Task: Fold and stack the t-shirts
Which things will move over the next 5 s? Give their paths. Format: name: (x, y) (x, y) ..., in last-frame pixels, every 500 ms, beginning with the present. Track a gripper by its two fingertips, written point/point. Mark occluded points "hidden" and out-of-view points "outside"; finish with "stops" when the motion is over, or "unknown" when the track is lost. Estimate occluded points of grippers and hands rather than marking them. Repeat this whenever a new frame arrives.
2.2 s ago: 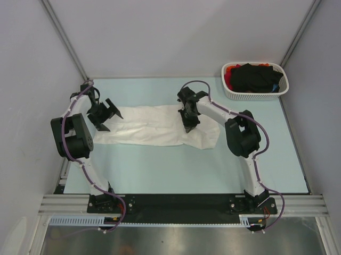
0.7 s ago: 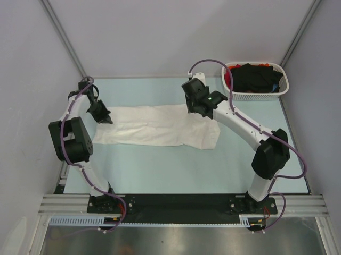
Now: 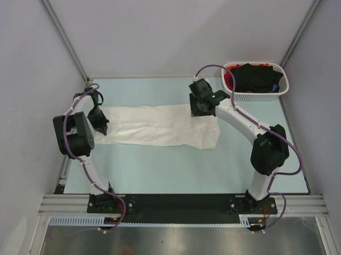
robot's left gripper: (106, 134)/(106, 134) (111, 133)/(111, 133) (111, 134)/(111, 134) (107, 115)/(107, 115) (110, 110)/(126, 103) (114, 117)/(129, 110) (114, 117)/(129, 110) (107, 115)/(122, 107) (97, 117)/(111, 109) (103, 112)/(104, 112) (104, 116)/(104, 116)
robot's right gripper: (195, 114)/(203, 113) (195, 115)/(204, 115) (196, 115)/(204, 114) (196, 115)/(205, 115) (204, 128)/(217, 132) (212, 136)/(222, 146) (204, 144)/(216, 154) (200, 142)/(200, 143) (200, 140)/(200, 140) (200, 140)/(201, 141) (203, 127)/(203, 127)

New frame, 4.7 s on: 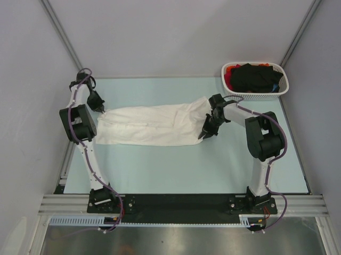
white t-shirt: (156, 124) (157, 123) (159, 127) (165, 128) (168, 129) stops
robot's left gripper: (104, 112)/(104, 112) (104, 121)/(104, 121) (109, 142)/(109, 142) (128, 161)/(128, 161) (164, 166)/(164, 166) (144, 164)/(159, 161) (133, 158)/(151, 153) (138, 159)/(155, 153) (144, 163)/(144, 163) (133, 167)/(148, 162) (139, 165)/(153, 163)
robot's right gripper: (200, 138)/(200, 138) (204, 123)/(204, 123) (206, 115)/(206, 115) (199, 102)/(199, 102) (181, 94)/(183, 94) (183, 101)/(197, 99) (197, 96)/(213, 96) (202, 148)/(213, 156) (194, 150)/(205, 158) (193, 151)/(204, 159) (194, 153)/(204, 160)

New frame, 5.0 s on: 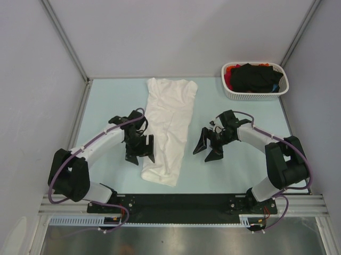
robot's left gripper: (139, 164)/(154, 162) (138, 172)/(154, 172) (149, 174)/(150, 174) (139, 178)/(139, 178) (121, 185)/(140, 187) (124, 170)/(142, 165) (118, 166)/(135, 159) (119, 160)/(135, 152) (119, 157)/(136, 150) stops
robot's right gripper: (194, 153)/(204, 160) (194, 154)/(204, 161) (194, 154)/(204, 161) (193, 154)/(204, 161) (193, 154)/(204, 161) (195, 160)/(202, 170) (176, 156)/(185, 163) (179, 157)/(190, 162) (178, 155)/(179, 156) (181, 155)/(181, 155) (183, 151)/(192, 153)

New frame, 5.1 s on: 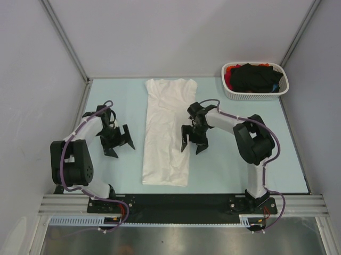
white t-shirt: (168, 131) (168, 131) (168, 131) (168, 131) (168, 131) (168, 131) (168, 131) (169, 129) (170, 121) (170, 115) (169, 111)
robot's left gripper: (118, 157)/(134, 148) (125, 174)/(140, 165) (131, 176)/(147, 169) (138, 175)/(153, 169) (142, 178)/(156, 172) (142, 179)/(156, 172) (147, 176)/(148, 175) (148, 175)/(148, 175) (152, 153)/(152, 153) (155, 138)/(155, 138) (151, 126)/(151, 126)
robot's right gripper: (182, 151)/(196, 153) (193, 164)/(206, 171) (181, 166)/(192, 174) (174, 162)/(186, 168) (180, 172)/(193, 178) (182, 174)/(191, 182) (176, 173)/(182, 179) (186, 175)/(186, 175) (187, 155)/(187, 155) (182, 135)/(182, 135) (181, 124)/(181, 124)

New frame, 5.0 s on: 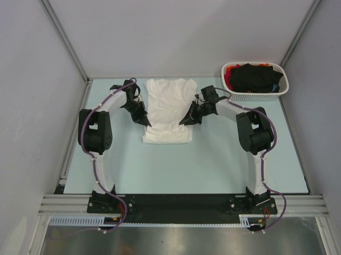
robot's left gripper: (151, 126)/(151, 126) (146, 131)/(160, 122) (148, 127)/(161, 118) (145, 116)/(145, 116) (149, 140)/(149, 140) (152, 134)/(152, 134) (156, 128)/(156, 128) (158, 111)/(158, 111) (156, 113)/(156, 113) (154, 119)/(154, 119) (155, 122)/(155, 122)
robot's right gripper: (181, 124)/(181, 124) (179, 120)/(189, 129) (180, 109)/(191, 119) (195, 116)/(195, 116) (190, 141)/(190, 141) (187, 139)/(187, 139) (185, 138)/(185, 138) (186, 137)/(186, 137) (184, 127)/(184, 127) (186, 116)/(186, 116) (185, 111)/(185, 111)

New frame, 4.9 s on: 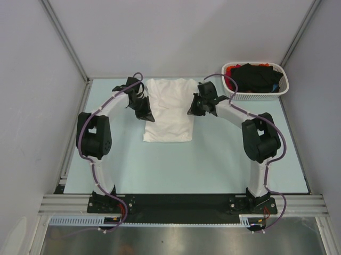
robot's left gripper: (154, 121)/(154, 121) (155, 123)/(155, 123) (140, 128)/(149, 124) (138, 144)/(151, 136) (142, 139)/(154, 130) (151, 136)/(151, 136) stops
robot's right gripper: (188, 113)/(188, 113) (178, 119)/(178, 119) (199, 116)/(200, 116) (191, 135)/(201, 143) (180, 132)/(190, 140) (183, 135)/(183, 135) (190, 137)/(190, 137) (190, 140)/(198, 143) (187, 140)/(200, 149) (182, 131)/(191, 142) (186, 136)/(186, 136)

